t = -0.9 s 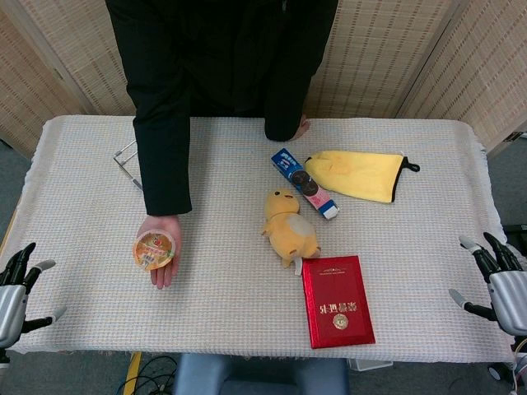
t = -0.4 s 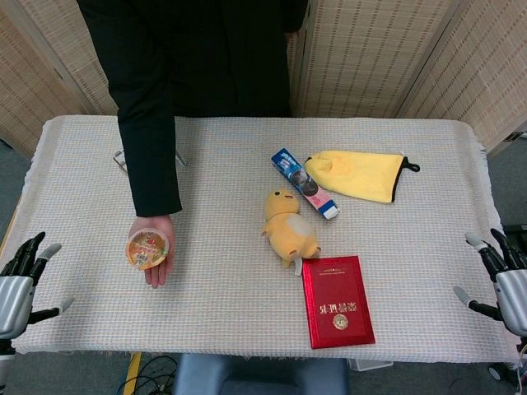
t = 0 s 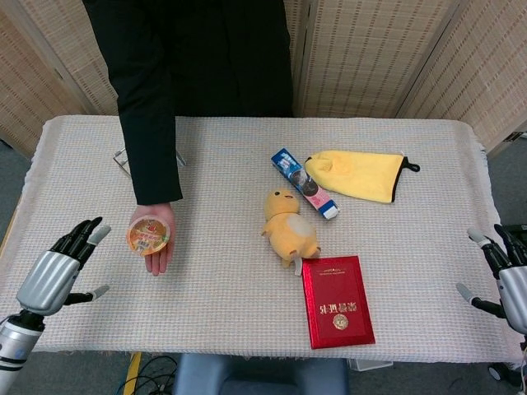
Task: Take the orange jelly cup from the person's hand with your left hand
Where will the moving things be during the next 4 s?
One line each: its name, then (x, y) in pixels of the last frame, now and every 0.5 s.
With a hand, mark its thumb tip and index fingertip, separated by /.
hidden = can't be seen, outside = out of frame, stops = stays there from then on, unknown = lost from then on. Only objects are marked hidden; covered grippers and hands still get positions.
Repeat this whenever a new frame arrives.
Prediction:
orange jelly cup: (148, 235) (152, 234) (150, 235) (148, 235) (138, 238) (159, 292) (174, 296) (177, 289) (179, 285)
left robot hand: (109, 287)/(110, 227) (136, 271)/(155, 216) (147, 262)/(165, 215) (156, 253)/(166, 216) (152, 253)/(153, 217) (158, 308)/(179, 276) (171, 309)/(188, 281) (161, 302)/(182, 264) (156, 297)/(179, 254)
right robot hand: (457, 284)/(469, 230) (459, 286)/(471, 233) (462, 288)/(476, 235) stops
person's outstretched hand: (132, 235)/(149, 272) (135, 235)/(152, 269) (136, 235)/(152, 271) (138, 236)/(153, 269) (144, 239)/(158, 267) (156, 244)/(170, 263) (157, 242)/(173, 262) (156, 236)/(171, 252) (156, 232)/(170, 247)

